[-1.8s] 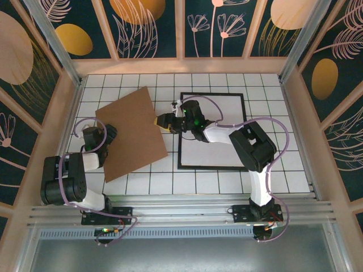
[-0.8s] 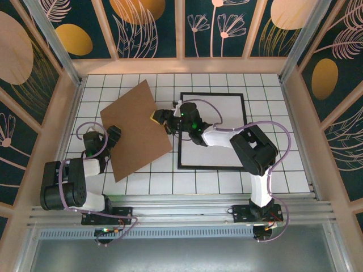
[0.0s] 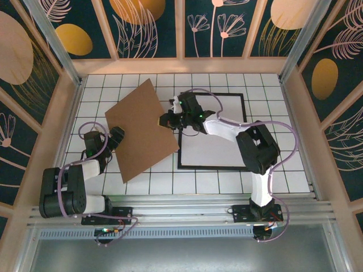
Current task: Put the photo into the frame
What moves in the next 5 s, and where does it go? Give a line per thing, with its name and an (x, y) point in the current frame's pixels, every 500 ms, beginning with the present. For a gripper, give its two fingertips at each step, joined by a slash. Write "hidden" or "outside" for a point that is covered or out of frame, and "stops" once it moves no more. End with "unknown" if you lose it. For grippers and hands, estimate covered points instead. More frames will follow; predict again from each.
brown backing board: (140, 130) (181, 106) (218, 111) (216, 120) (214, 120) (213, 120) (212, 120) (205, 124) (186, 131) (183, 135) (183, 135)
black picture frame: (213, 130) (213, 130) (213, 130) (213, 130) (213, 130) (213, 130) (213, 130) (206, 132) (188, 137) (183, 138) (183, 138)
robot's left gripper: (112, 143)/(121, 130) (110, 128)/(119, 116) (124, 128)/(134, 117) (126, 127)/(135, 116) (127, 128)/(137, 118) (128, 129)/(137, 118) (128, 129)/(138, 118) (128, 129)/(138, 118) (128, 130)/(138, 119) (129, 132)/(139, 122) (133, 135)/(143, 125)
robot's right gripper: (159, 123)/(159, 123) (201, 106)/(201, 106) (239, 115)/(239, 116) (236, 121)/(236, 121) (234, 121)/(235, 121) (233, 120)/(233, 120) (233, 119)/(234, 119) (230, 123)/(230, 124) (205, 133)/(206, 133) (205, 133)/(209, 136) (204, 135)/(209, 137)

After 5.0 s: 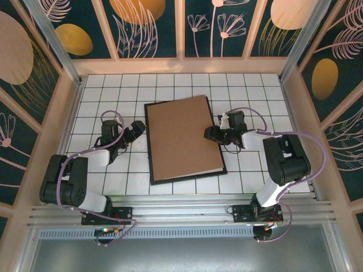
robot's left gripper: (133, 135)/(144, 125) (135, 136)/(146, 126) (135, 136)/(146, 127) (137, 138)/(148, 128) (143, 134)/(155, 126) (145, 125)/(158, 117) stops
robot's right gripper: (204, 135)/(209, 137) (204, 134)/(211, 136) (205, 133)/(212, 134) (209, 131)/(217, 133) (208, 127)/(219, 130) (205, 132)/(215, 137) (206, 110)/(217, 113) (202, 104)/(213, 107) (200, 106)/(210, 109) (200, 107)/(210, 110) (200, 109)/(210, 112)

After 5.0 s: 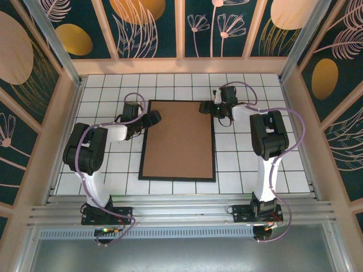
robot's left gripper: (145, 123)/(158, 116) (145, 123)/(159, 116) (143, 122)/(157, 115) (143, 122)/(157, 115) (144, 122)/(158, 115) (149, 111)/(162, 105) (135, 103)/(152, 98) (118, 145)/(134, 135) (120, 162)/(135, 150) (124, 164)/(139, 152) (127, 158)/(142, 147)
robot's right gripper: (200, 109)/(210, 112) (202, 111)/(213, 114) (203, 111)/(214, 113) (200, 115)/(211, 117) (198, 114)/(207, 117) (202, 119)/(211, 122) (212, 113)/(226, 115) (204, 100)/(218, 102) (200, 103)/(212, 104) (202, 105)/(214, 107) (213, 116)/(224, 120)

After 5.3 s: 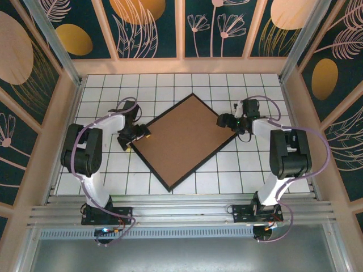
brown backing board: (182, 139) (183, 136) (185, 134) (187, 131) (187, 128) stops
black picture frame: (182, 140) (183, 137) (185, 134) (187, 131) (187, 128) stops
robot's left gripper: (131, 146)/(146, 136) (133, 137)/(149, 129) (135, 131)/(150, 122) (137, 122)/(152, 114) (139, 115)/(154, 107) (138, 111)/(152, 103) (138, 111)/(152, 103) (138, 111)/(152, 103) (140, 111)/(154, 104) (134, 115)/(149, 107) (135, 113)/(150, 106)
robot's right gripper: (218, 122)/(230, 126) (222, 125)/(235, 128) (221, 127)/(235, 129) (221, 129)/(235, 131) (220, 129)/(234, 131) (216, 132)/(229, 134) (213, 136)/(227, 136) (214, 133)/(229, 133) (216, 127)/(232, 128) (221, 130)/(237, 133) (221, 140)/(235, 145)

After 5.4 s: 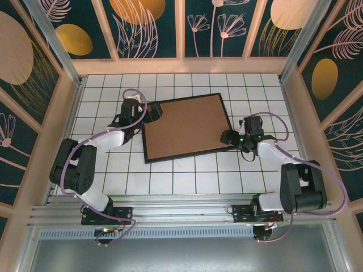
brown backing board: (185, 126) (185, 126) (185, 126) (184, 125) (181, 121) (179, 118) (178, 118) (177, 117) (173, 110) (167, 101) (156, 93)
black picture frame: (185, 127) (185, 127) (185, 127) (184, 127) (181, 126) (180, 126) (179, 126) stops
robot's left gripper: (143, 112)/(159, 108) (144, 113)/(160, 108) (147, 112)/(163, 109) (160, 112)/(176, 114) (184, 120)/(197, 133) (196, 128)/(205, 146) (196, 130)/(202, 142) (197, 130)/(199, 134) (196, 128)/(197, 129) (184, 109)/(184, 109) (163, 90)/(163, 91)
robot's right gripper: (223, 138)/(236, 144) (222, 139)/(235, 144) (222, 138)/(234, 144) (222, 137)/(232, 142) (222, 131)/(230, 137) (222, 127)/(228, 133) (221, 126)/(227, 132) (221, 123)/(227, 129) (228, 116)/(238, 122) (223, 119)/(237, 120) (203, 134)/(213, 127)

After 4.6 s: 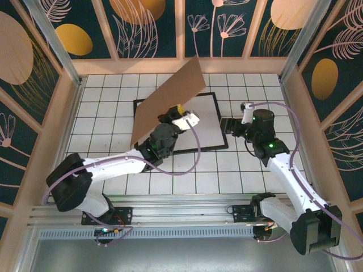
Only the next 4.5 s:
brown backing board: (167, 100) (156, 92) (154, 93) (154, 93) stops
robot's left gripper: (179, 105)/(179, 105) (162, 90)/(163, 90) (161, 88)/(162, 89) (162, 88)/(162, 89) (163, 89)/(164, 89) stops
robot's right gripper: (222, 120)/(236, 120) (201, 137)/(210, 129) (200, 144)/(205, 134) (201, 152)/(204, 143) (203, 152)/(206, 144) (203, 150)/(206, 144) (204, 149)/(205, 146) (205, 149)/(207, 146) (204, 149)/(208, 137) (208, 153)/(211, 142)

